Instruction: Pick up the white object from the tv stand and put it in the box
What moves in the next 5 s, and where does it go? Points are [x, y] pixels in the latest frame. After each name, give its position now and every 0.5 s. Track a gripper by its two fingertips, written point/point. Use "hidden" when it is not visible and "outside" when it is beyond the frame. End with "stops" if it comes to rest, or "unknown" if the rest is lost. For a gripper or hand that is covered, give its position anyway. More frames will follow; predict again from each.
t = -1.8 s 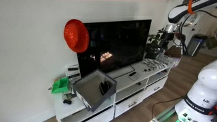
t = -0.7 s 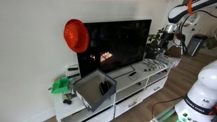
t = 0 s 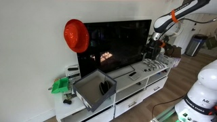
gripper: [149, 59]/[142, 57] [144, 64]/[136, 61] [140, 67]/[133, 64] [140, 69]/[134, 65] [141, 70]/[135, 66] [141, 72]/[135, 69] [139, 73]/[133, 70] [137, 74]/[131, 71] [137, 76]/[130, 73] [137, 77]/[131, 75] [137, 77]/[131, 75]

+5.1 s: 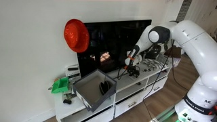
white device with black oval top: [134, 76] [134, 76] [134, 77] [133, 76] [133, 76] [133, 75] [133, 74] [131, 74] [124, 74] [117, 75] [106, 80]
gripper: [137, 77]/[131, 75] [137, 78]/[132, 77] [136, 77]/[132, 76] [135, 76]/[132, 75] [135, 76]/[134, 76] [136, 76]/[134, 75] [134, 75]/[132, 74] [134, 75]/[132, 74] [126, 75]/[124, 74] [118, 73]/[116, 73] [110, 74]/[108, 74]

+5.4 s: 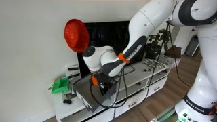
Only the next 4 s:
white device with black oval top: [98, 83] [97, 85] [96, 86] stops
gripper: [103, 80]/[100, 80] [96, 81]/[94, 82] [96, 80]/[94, 81] [96, 81]/[94, 82] [97, 83]/[94, 84] [96, 82]/[88, 85] [93, 81]/[84, 85] [99, 78]/[90, 82] [110, 78]/[102, 82]

